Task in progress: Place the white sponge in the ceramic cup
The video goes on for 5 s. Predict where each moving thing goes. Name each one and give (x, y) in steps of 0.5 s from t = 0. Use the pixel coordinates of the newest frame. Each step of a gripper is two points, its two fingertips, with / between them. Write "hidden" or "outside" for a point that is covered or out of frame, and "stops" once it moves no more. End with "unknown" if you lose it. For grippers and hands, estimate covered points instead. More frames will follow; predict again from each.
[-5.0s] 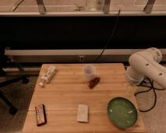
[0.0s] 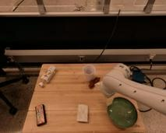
robot gripper: (95, 85)/(108, 104) (93, 87)/(107, 105) (91, 89)/(106, 106) (89, 91)/(104, 107) (87, 93)/(103, 108) (85, 95)/(101, 108) (83, 97)/(100, 109) (81, 99)/(99, 110) (79, 101)/(97, 111) (77, 103)/(96, 112) (75, 105)/(94, 113)

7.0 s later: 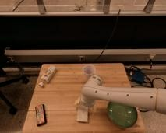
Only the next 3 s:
white rectangular sponge: (83, 113) (83, 113) (83, 113) (83, 110) (83, 107) (83, 104) (82, 101)
robot gripper: (75, 105)/(94, 111) (75, 105)/(95, 110) (75, 105)/(93, 110) (76, 104)/(92, 108) (76, 102)/(90, 106) (77, 101)/(89, 104) (78, 99)/(88, 102)

